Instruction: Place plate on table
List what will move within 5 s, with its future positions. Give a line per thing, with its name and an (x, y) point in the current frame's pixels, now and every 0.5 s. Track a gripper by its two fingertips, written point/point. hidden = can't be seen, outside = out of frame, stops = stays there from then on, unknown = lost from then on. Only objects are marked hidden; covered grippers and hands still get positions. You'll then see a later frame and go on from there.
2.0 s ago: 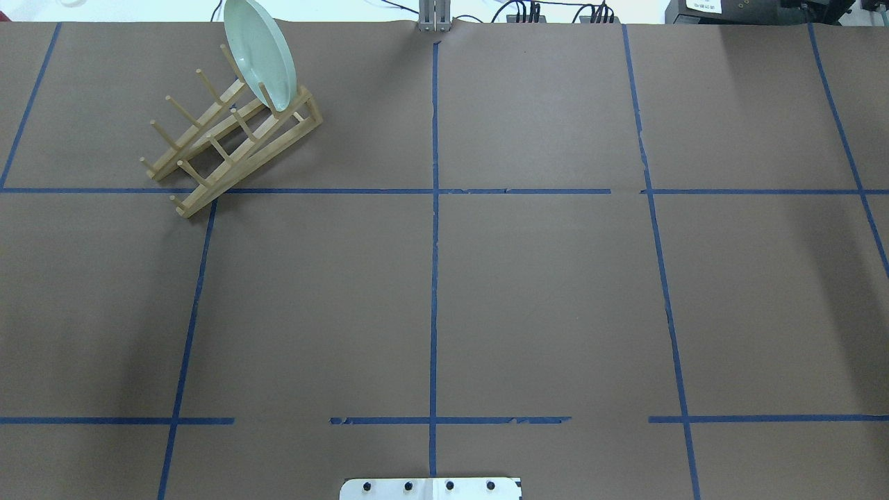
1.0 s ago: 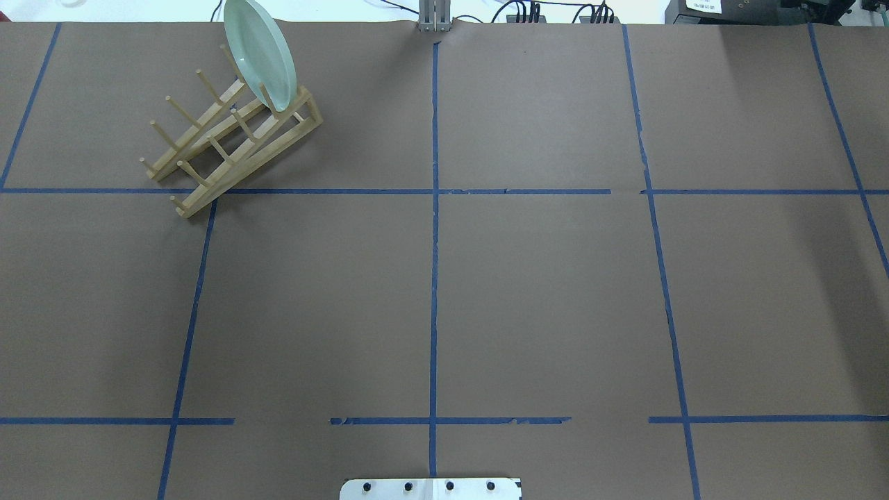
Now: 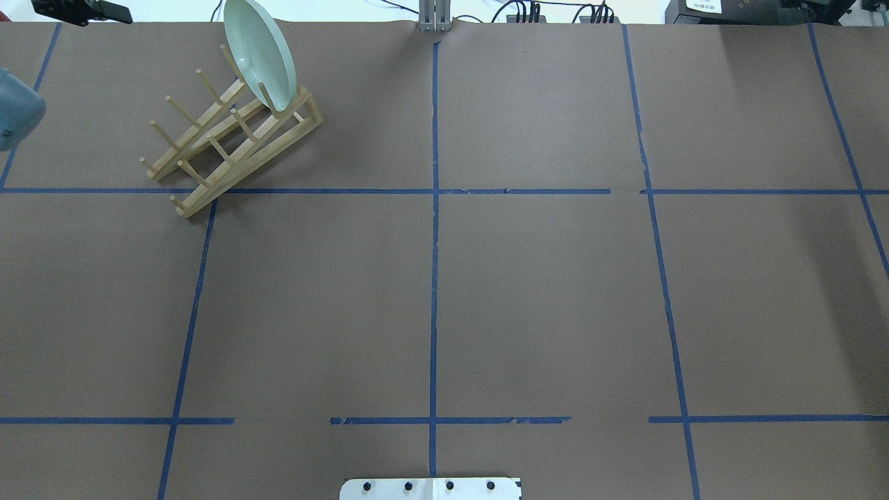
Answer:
pale green plate: (260, 53) (260, 53) (260, 53) (260, 52) (260, 49) (256, 32) (242, 10) (225, 3) (207, 11) (237, 90) (256, 151)
robot's left gripper: (137, 17)/outside (212, 16)/outside (243, 30)/outside (262, 28)/(281, 7) (271, 18)/(272, 16) (268, 4)/(269, 3) outside outside outside (280, 68)/(283, 68) (303, 165)/(305, 165)

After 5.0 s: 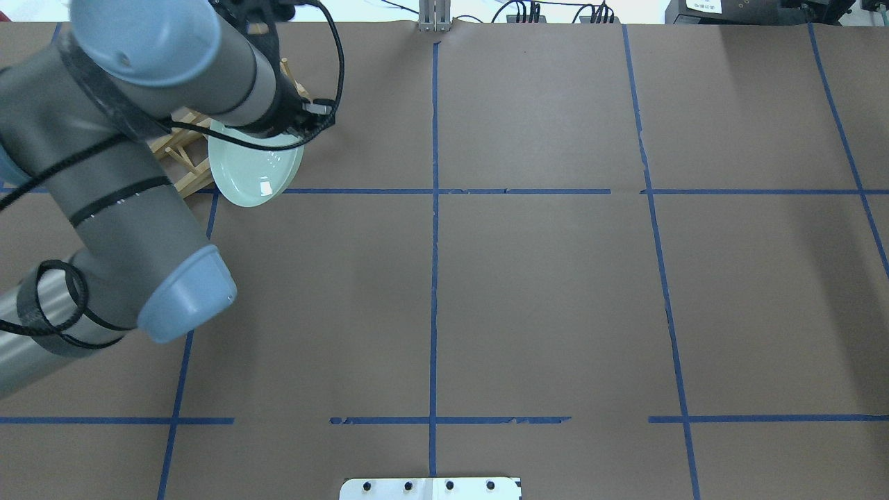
pale green plate: (256, 154) (254, 186) (272, 229) (275, 237) stops
robot's left gripper: (302, 171)/(304, 171) (304, 215)/(306, 216) (315, 252)/(318, 254) (300, 228)/(338, 254) (257, 122)/(308, 156) (157, 46)/(208, 84) outside/(34, 80) outside outside outside outside

